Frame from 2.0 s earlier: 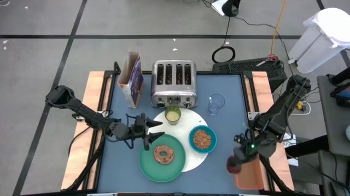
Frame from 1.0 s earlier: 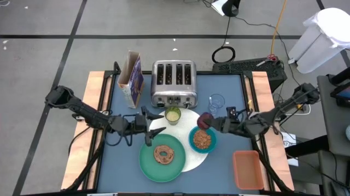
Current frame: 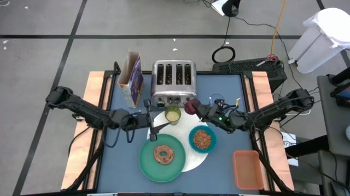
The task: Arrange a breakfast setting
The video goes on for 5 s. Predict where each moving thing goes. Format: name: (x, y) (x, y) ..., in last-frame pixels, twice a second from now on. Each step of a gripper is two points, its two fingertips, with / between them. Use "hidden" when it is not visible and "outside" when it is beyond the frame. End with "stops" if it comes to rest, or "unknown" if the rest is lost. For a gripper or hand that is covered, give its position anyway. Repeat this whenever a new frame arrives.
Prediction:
robot's left gripper: (169, 110)/(171, 123) (174, 111)/(175, 124) (186, 104)/(189, 116) (187, 105)/(190, 118) (186, 103)/(190, 120) (186, 97)/(190, 113) (186, 97)/(190, 113) (185, 95)/(190, 110) (187, 95)/(192, 111) (189, 94)/(195, 109) (190, 96)/(194, 107)

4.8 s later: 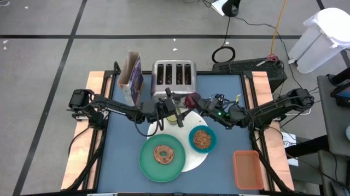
dark red apple: (192, 101) (192, 101) (192, 101) (192, 101) (190, 101) (177, 104) (160, 111) (155, 121) stops
robot's left gripper: (190, 95)/(195, 108) (190, 96)/(194, 107) (190, 96)/(194, 107) (190, 96)/(194, 107) (188, 95)/(193, 106) (175, 94)/(179, 105) (156, 110)/(160, 119) (153, 117)/(157, 124) (149, 120)/(155, 126) stops
robot's right gripper: (193, 97)/(191, 100) (193, 97)/(191, 100) (193, 97)/(191, 100) (193, 96)/(191, 100) (193, 100)/(191, 101) (199, 100)/(200, 95) (198, 103)/(201, 95) stops

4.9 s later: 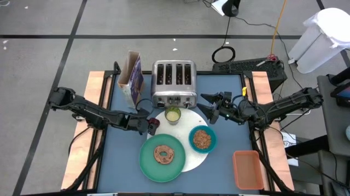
robot's left gripper: (151, 121)/(157, 125) (151, 121)/(157, 125) (150, 121)/(158, 126) (150, 121)/(158, 126) (150, 121)/(159, 126) (150, 120)/(159, 125) (151, 117)/(159, 122) (156, 113)/(163, 119) (160, 111)/(165, 119) stops
robot's right gripper: (197, 104)/(201, 95) (197, 104)/(201, 95) (197, 104)/(201, 95) (197, 104)/(201, 95) (197, 104)/(201, 95) (197, 104)/(201, 95) (197, 104)/(201, 95) (197, 104)/(201, 95) (207, 97)/(211, 88) (208, 94)/(219, 85) (206, 97)/(217, 89)

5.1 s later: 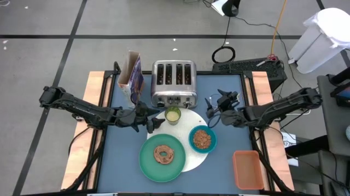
clear plastic spoon: (212, 105) (212, 105) (212, 105) (212, 105) (212, 105) (212, 105) (212, 105) (212, 104) (211, 104) (210, 102) (209, 98)
robot's right gripper: (206, 98)/(217, 90) (208, 100)/(219, 94) (209, 99)/(218, 94) (205, 99)/(214, 94) (206, 98)/(214, 93) (207, 97)/(212, 94) (208, 96)/(211, 94) (209, 96)/(210, 95) (209, 96)/(210, 95) (207, 94)/(208, 93) (211, 89)/(212, 88)

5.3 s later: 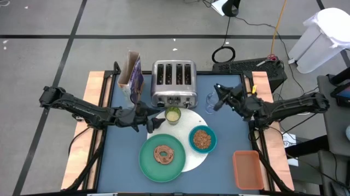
clear plastic spoon: (211, 96) (203, 103) (196, 112) (195, 114) (195, 119) (195, 123) (193, 123) (191, 120) stops
robot's left gripper: (160, 110)/(165, 119) (161, 113)/(165, 116) (164, 121)/(166, 116) (173, 123)/(175, 117) (188, 120)/(190, 116) (189, 117)/(191, 114) stops
robot's right gripper: (215, 85)/(216, 85) (208, 97)/(208, 96) (204, 123)/(204, 122) (200, 128)/(200, 127) (200, 134)/(200, 133) (202, 140)/(202, 140) (197, 138)/(197, 137) (194, 138)/(194, 138) stops

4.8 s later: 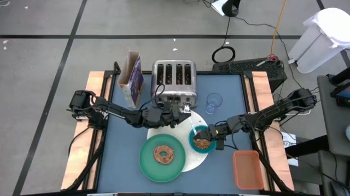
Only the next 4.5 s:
robot's right gripper: (193, 138)/(193, 138) (194, 139)/(193, 137) (194, 140)/(193, 135) (195, 141)/(193, 134) (205, 131)/(203, 123) (201, 117)/(201, 112) (193, 123)/(193, 118) (189, 127)/(189, 123) stops

